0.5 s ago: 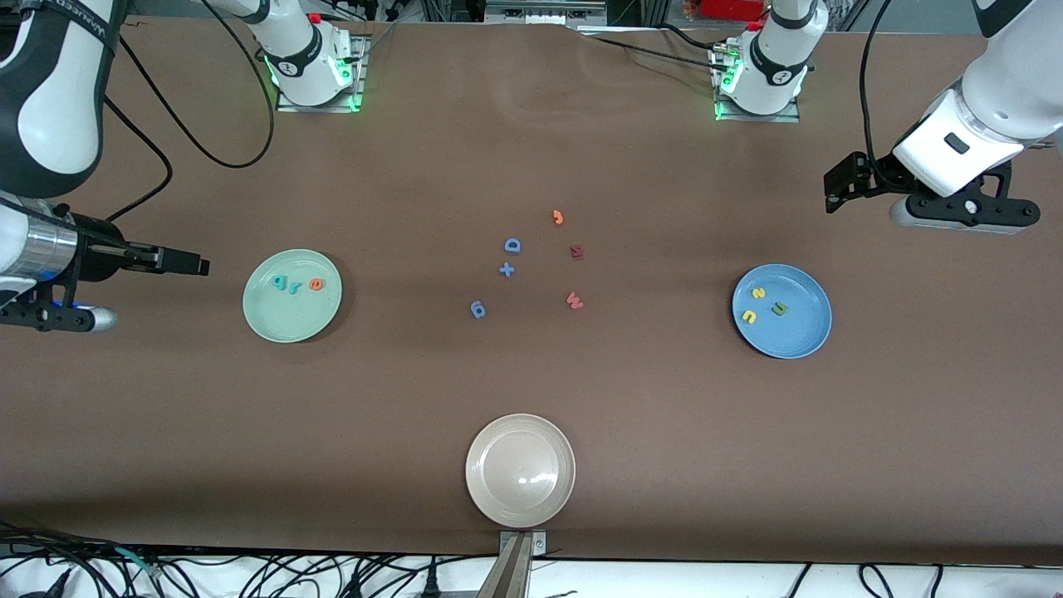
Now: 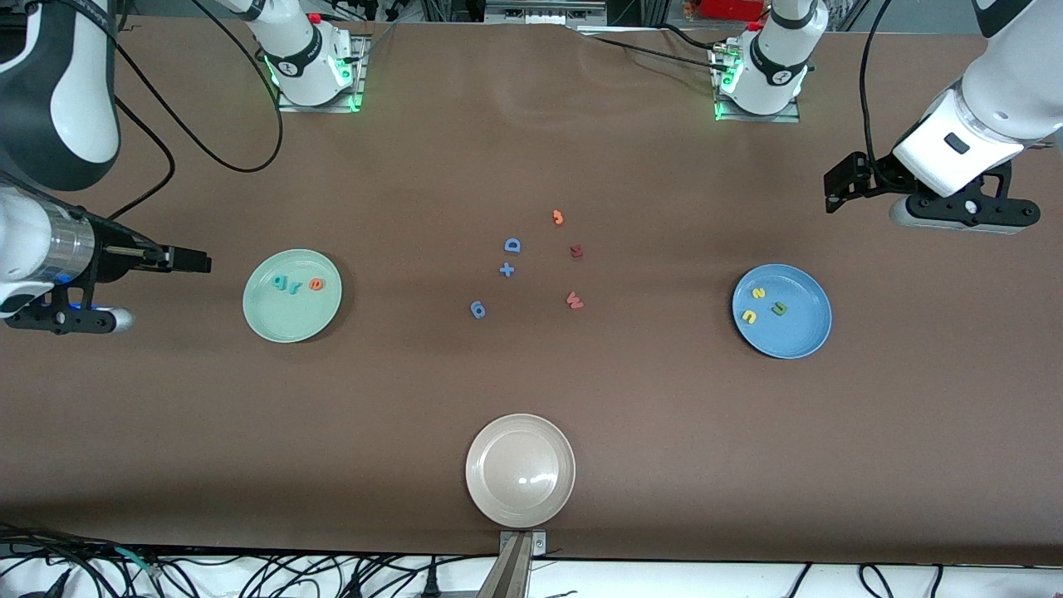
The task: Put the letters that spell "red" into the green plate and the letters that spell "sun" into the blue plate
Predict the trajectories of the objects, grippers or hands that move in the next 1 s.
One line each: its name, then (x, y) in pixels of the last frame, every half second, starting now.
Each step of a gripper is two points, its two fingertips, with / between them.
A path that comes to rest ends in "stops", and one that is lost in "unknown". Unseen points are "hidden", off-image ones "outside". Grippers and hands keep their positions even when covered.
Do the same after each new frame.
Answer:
robot's right gripper: (150, 261)/(207, 265) (129, 266)/(188, 268) (128, 269)/(187, 270)

